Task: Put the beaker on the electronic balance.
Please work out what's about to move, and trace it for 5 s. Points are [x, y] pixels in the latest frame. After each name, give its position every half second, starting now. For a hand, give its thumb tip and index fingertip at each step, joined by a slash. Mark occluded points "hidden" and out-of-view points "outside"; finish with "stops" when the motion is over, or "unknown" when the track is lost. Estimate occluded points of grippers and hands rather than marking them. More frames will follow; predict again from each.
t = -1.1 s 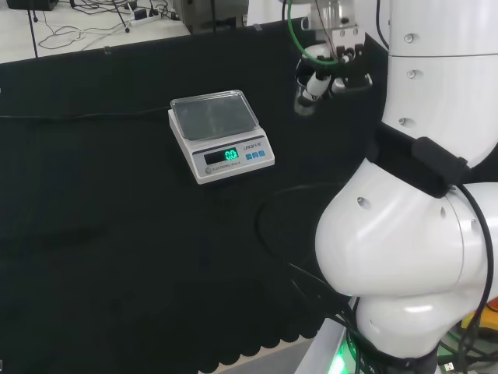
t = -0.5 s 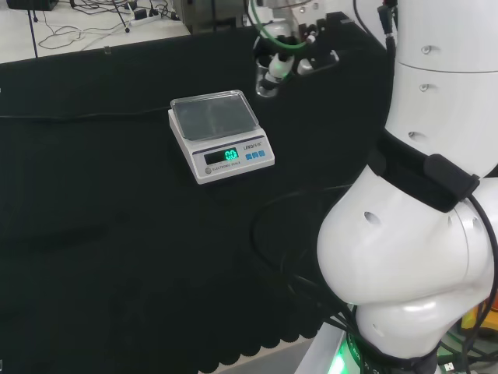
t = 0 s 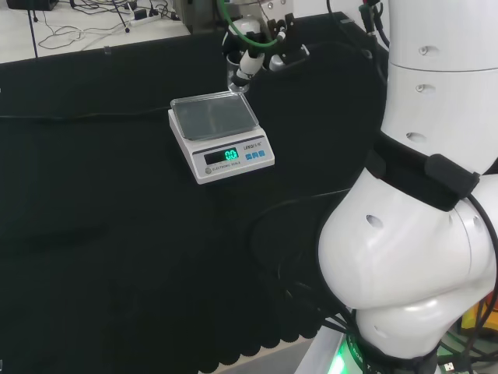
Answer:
clear glass beaker: [238, 74] [226, 81] [225, 95] [227, 104] [228, 104] [230, 102] [229, 104] stops
white robot hand: [237, 82]/[234, 62] [226, 89]/[221, 69] [225, 101]/[222, 83] [227, 108]/[224, 91] [228, 108]/[225, 92] [228, 105]/[227, 89] [224, 108]/[226, 90] [220, 110]/[224, 92] [213, 109]/[222, 88] [209, 101]/[220, 78] [210, 93]/[221, 69]

